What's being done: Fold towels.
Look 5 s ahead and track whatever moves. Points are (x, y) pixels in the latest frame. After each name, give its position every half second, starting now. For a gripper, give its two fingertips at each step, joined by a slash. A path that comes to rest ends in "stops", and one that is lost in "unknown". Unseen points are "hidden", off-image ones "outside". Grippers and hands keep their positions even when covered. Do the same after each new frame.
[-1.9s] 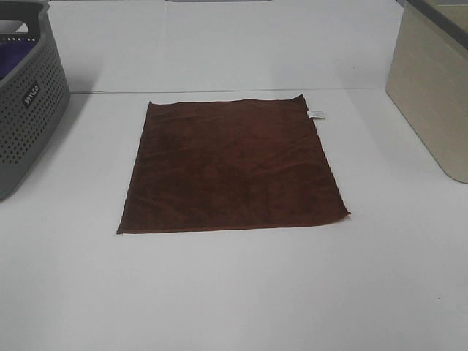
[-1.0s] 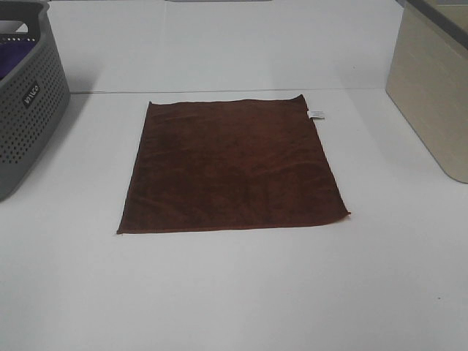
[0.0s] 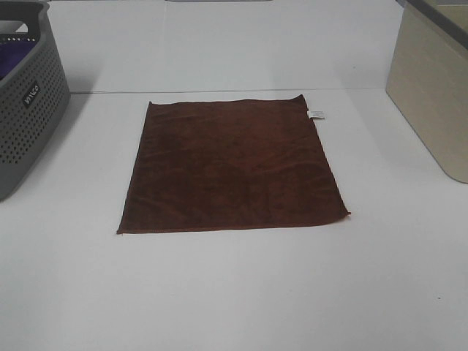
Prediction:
left gripper: outside outside outside outside outside outside outside outside (50, 211)/(1, 218) (98, 212)/(52, 232) (132, 203)/(92, 226)
right gripper: outside outside outside outside outside outside outside outside (419, 205)/(467, 216) (376, 189)/(424, 204) (348, 186)/(390, 204)

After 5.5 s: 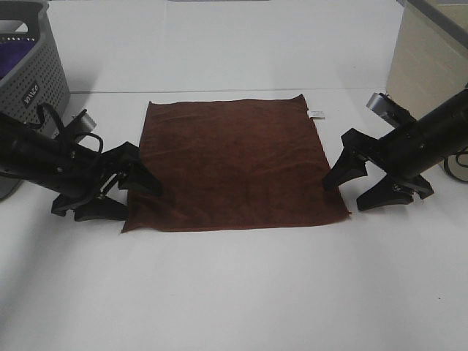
brown towel: (232, 167) (234, 166) (234, 165) (234, 165) (233, 165) (234, 167) (237, 171) (240, 170) (240, 158) (240, 159) (240, 161)
left gripper: (162, 192)/(128, 214) (161, 204)/(142, 214) (155, 209)/(146, 214) (156, 209)/(147, 214) (154, 211)/(147, 216) (150, 214)/(143, 219) (144, 199)/(138, 204) (143, 173)/(137, 177) (155, 133)/(149, 138) (162, 134)/(152, 140) (171, 136)/(133, 147)
right gripper: (325, 186)/(358, 208) (300, 192)/(329, 206) (299, 193)/(320, 205) (307, 192)/(339, 205) (302, 195)/(325, 205) (320, 204)/(326, 205) (330, 190)/(335, 191) (334, 162)/(339, 164) (317, 128)/(322, 130) (310, 135)/(322, 139) (300, 134)/(334, 145)

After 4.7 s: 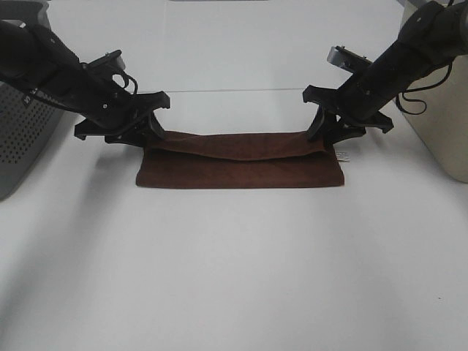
brown towel: (240, 161) (240, 162) (241, 162) (236, 159) (217, 151) (217, 150) (233, 154) (237, 156) (241, 157) stops
left gripper: (165, 137)/(151, 145) (171, 139)/(127, 151) (172, 148)/(139, 159) (176, 142)/(161, 148) (166, 107)/(156, 112) (197, 99)/(190, 103) (253, 119)/(245, 122) (261, 113)/(237, 120) (236, 93)/(193, 103) (202, 91)/(159, 98) (202, 97)/(159, 104)
right gripper: (309, 137)/(325, 143) (309, 135)/(350, 146) (329, 139)/(376, 147) (330, 140)/(377, 147) (330, 140)/(377, 147) (330, 140)/(377, 147) (330, 140)/(377, 147) (315, 130)/(359, 142) (272, 108)/(306, 130) (238, 105)/(265, 132) (263, 129)/(295, 149)

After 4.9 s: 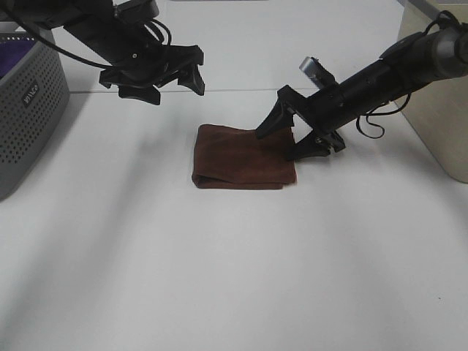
left gripper: (203, 94)/(159, 102) (179, 82)/(132, 83) outside outside outside outside outside outside outside outside outside
right gripper: (257, 136)/(288, 157) (303, 88)/(344, 103) (356, 82)/(410, 94) (427, 155)/(458, 164) outside outside outside outside outside outside outside

